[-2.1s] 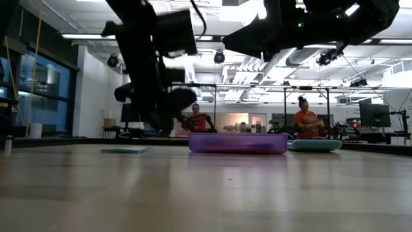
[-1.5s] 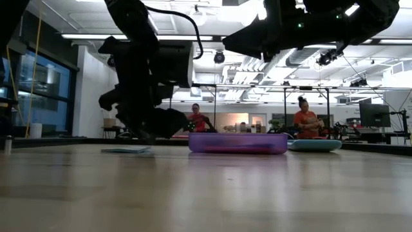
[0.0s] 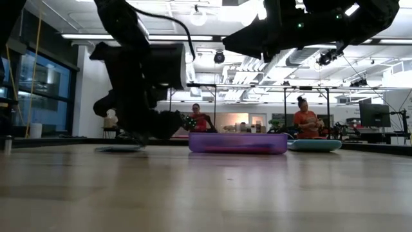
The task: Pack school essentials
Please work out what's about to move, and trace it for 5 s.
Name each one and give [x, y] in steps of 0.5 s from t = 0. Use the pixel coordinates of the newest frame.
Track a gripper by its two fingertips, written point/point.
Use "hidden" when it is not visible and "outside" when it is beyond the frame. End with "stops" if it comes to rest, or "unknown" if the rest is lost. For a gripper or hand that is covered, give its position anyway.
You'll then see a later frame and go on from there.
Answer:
blue sticky note pad: [120, 149] [136, 122] [153, 84] [176, 81] [159, 158] [159, 158] [159, 158] [159, 158] [159, 157] [158, 151] [157, 145]
robot's left gripper: [145, 146]/[145, 146] [154, 110]/[154, 110] [165, 67]/[165, 67] [179, 57]/[179, 57] [181, 61]/[181, 61] [176, 34]/[176, 33] [165, 70]/[152, 75] [177, 148]/[156, 168] [162, 158]/[144, 173] [166, 164]/[156, 172] [164, 161]/[164, 161]

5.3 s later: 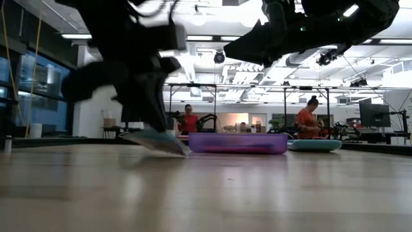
blue sticky note pad: [156, 142] [160, 97] [161, 68] [160, 59] [175, 76] [202, 108] [224, 134] stops
robot's left gripper: [165, 132]/[165, 132] [163, 67]/[163, 67] [158, 34]/[158, 34] [161, 26]/[161, 26] [169, 35]/[169, 35] [215, 59]/[215, 59] [217, 55]/[217, 55] [164, 27]/[164, 27] [150, 12]/[150, 12] stops
robot's right gripper: [224, 50]/[226, 55] [224, 49]/[225, 54] [224, 50]/[225, 55] [224, 50]/[225, 55] [225, 45]/[225, 50] [226, 42]/[226, 47] [226, 43]/[226, 48] [229, 57]/[229, 61] [222, 124]/[224, 118] [217, 128]/[218, 122] [216, 136]/[218, 130]

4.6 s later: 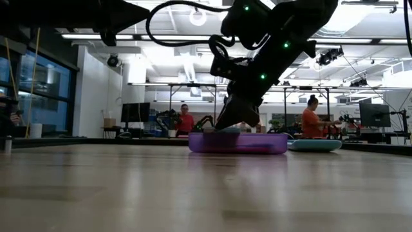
blue sticky note pad: [222, 135] [222, 135] [221, 135] [222, 126] [223, 116] [236, 121] [249, 127] [259, 131] [262, 134] [264, 138] [264, 140]
robot's right gripper: [217, 127]/[219, 121] [218, 137]/[220, 131] [217, 133]/[219, 128] [218, 131]/[218, 130] [221, 105]/[221, 105] [258, 99]/[258, 99] [258, 124]/[258, 124] [256, 125]/[256, 125] [257, 129]/[256, 128] [259, 128]/[256, 120] [261, 96]/[264, 91]

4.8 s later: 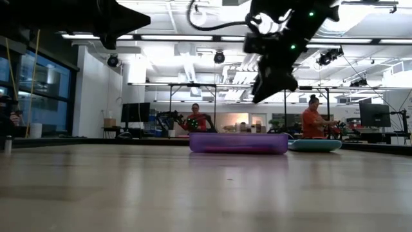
robot's left gripper: [151, 20]/[151, 20] [151, 19]/[151, 19] [151, 19]/[151, 19] [151, 19]/[151, 19] [147, 54]/[147, 54] [157, 121]/[157, 121] [174, 147]/[174, 147] [181, 145]/[181, 145] [175, 139]/[175, 139] [184, 129]/[184, 129] [176, 145]/[176, 145]
robot's right gripper: [254, 103]/[252, 96] [264, 103]/[267, 103] [269, 128]/[269, 128] [267, 133]/[267, 133] [272, 139]/[272, 139] [272, 145]/[272, 145] [268, 145]/[268, 145] [260, 145]/[260, 145] [253, 137]/[253, 137] [259, 135]/[259, 135] [260, 144]/[260, 144]

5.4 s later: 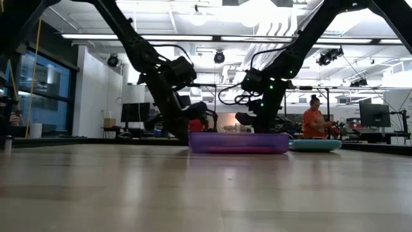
blue sticky note pad: [265, 140] [258, 140] [251, 140] [248, 141] [247, 141] [247, 141] [247, 141] [247, 141] [246, 141] [240, 141] [217, 141]
translucent purple pencil box: [239, 143] [232, 143] [225, 142] [223, 143] [221, 143] [221, 143] [221, 143] [221, 143] [220, 143] [214, 143] [197, 140]
robot's left gripper: [187, 142]/[187, 142] [189, 139]/[189, 139] [185, 138]/[185, 138] [184, 136]/[184, 136] [188, 133]/[188, 133] [185, 103]/[185, 103] [177, 71]/[177, 71] [178, 65]/[178, 65] stops
robot's right gripper: [256, 145]/[256, 145] [255, 144]/[255, 144] [253, 142]/[253, 142] [249, 129]/[249, 129] [245, 125]/[245, 125] [237, 119]/[237, 119] [230, 130]/[235, 130] [229, 139]/[235, 139] [230, 141]/[234, 141] [230, 140]/[231, 140] [226, 126]/[226, 126]

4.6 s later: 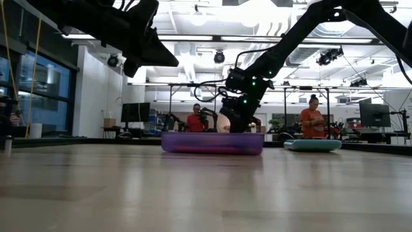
blue sticky note pad: [238, 141] [212, 141] [179, 142] [155, 142] [169, 140] [211, 141] [201, 141] [188, 141] [201, 141] [208, 141] [220, 141]
translucent purple pencil box: [212, 143] [193, 140] [172, 134] [156, 128] [162, 127] [202, 128] [201, 129] [189, 129] [195, 129] [197, 127] [200, 124]
robot's left gripper: [179, 64]/[179, 64] [178, 64]/[178, 64] [165, 52]/[165, 52] [130, 56]/[130, 56] [129, 64]/[129, 64] [137, 66]/[137, 66] [143, 63]/[143, 63] [140, 73]/[140, 73] [135, 147]/[135, 147] [157, 148]/[157, 148] [169, 146]/[169, 146]
robot's right gripper: [230, 140]/[230, 140] [225, 122]/[225, 122] [210, 100]/[210, 100] [191, 78]/[191, 78] [198, 77]/[198, 77] [226, 92]/[226, 92] [220, 93]/[220, 93] [219, 92]/[219, 92] [219, 93]/[219, 93] [215, 91]/[215, 91] [201, 85]/[201, 85]

